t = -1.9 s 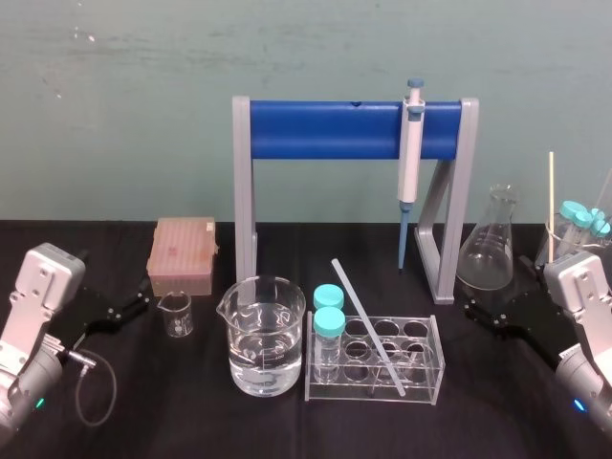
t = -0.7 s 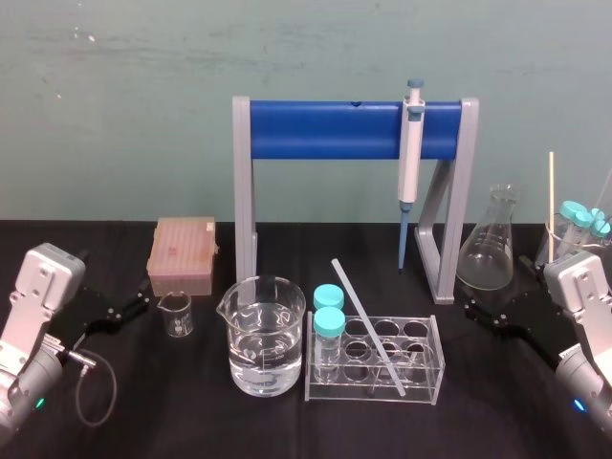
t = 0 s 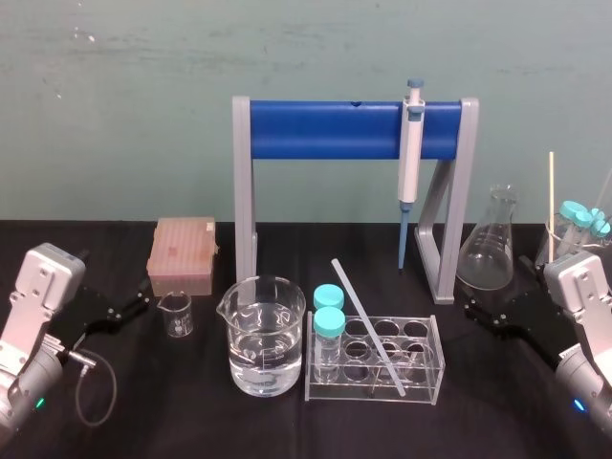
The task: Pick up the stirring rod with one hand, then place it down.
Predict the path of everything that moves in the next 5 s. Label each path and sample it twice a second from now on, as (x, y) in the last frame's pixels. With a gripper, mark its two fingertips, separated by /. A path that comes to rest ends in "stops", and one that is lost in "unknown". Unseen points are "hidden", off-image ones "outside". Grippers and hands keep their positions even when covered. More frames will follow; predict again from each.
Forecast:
translucent white stirring rod: (369, 327) (369, 327) (369, 327) (369, 327) (369, 327) (369, 327) (369, 327) (369, 327) (370, 324) (374, 309) (390, 274)
robot's right gripper: (465, 287)/(517, 260) (466, 284)/(516, 256) (415, 281)/(457, 251) (359, 296)/(395, 259) (329, 304)/(362, 267) (313, 299)/(346, 264) (314, 297)/(345, 264) (321, 289)/(338, 271) (332, 282)/(335, 279) (338, 264)/(342, 261) (363, 239)/(367, 235)

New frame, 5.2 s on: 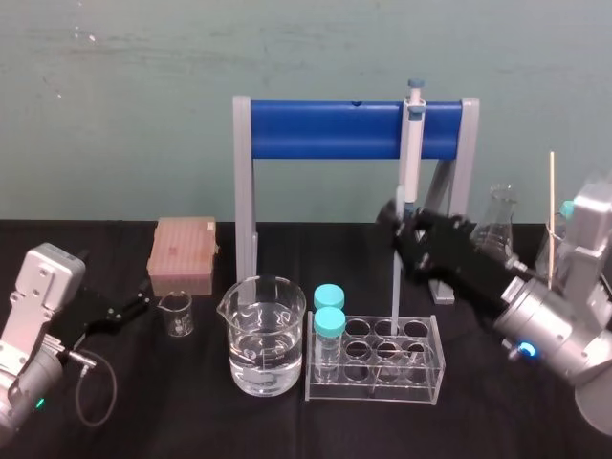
translucent white stirring rod: (397, 260) (457, 195) (471, 186) (466, 193) (462, 196) (461, 197) (461, 198) (459, 199) (446, 214) (425, 238) (404, 263)
robot's right gripper: (380, 209)/(384, 206) (451, 127)/(455, 124) (462, 130)/(466, 128) (456, 138)/(460, 136) (451, 142)/(455, 139) (449, 143)/(453, 141) (450, 144)/(454, 141) (449, 144)/(453, 142) (446, 145)/(451, 142) (404, 172)/(407, 169) (380, 213)/(384, 209)

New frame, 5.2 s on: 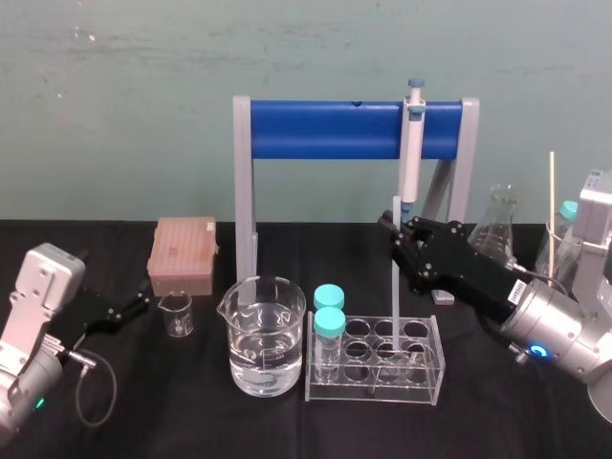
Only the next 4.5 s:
translucent white stirring rod: (396, 273) (390, 280) (386, 293) (384, 306) (382, 314) (382, 318) (377, 319) (374, 321) (372, 323) (370, 325)
robot's right gripper: (377, 221)/(380, 217) (371, 226)/(374, 222) (366, 244)/(369, 241) (363, 257)/(366, 254) (360, 266)/(363, 263) (359, 270)/(362, 267) (359, 270)/(362, 266) (349, 274)/(365, 257) (371, 277)/(404, 246) (466, 255)/(515, 237)

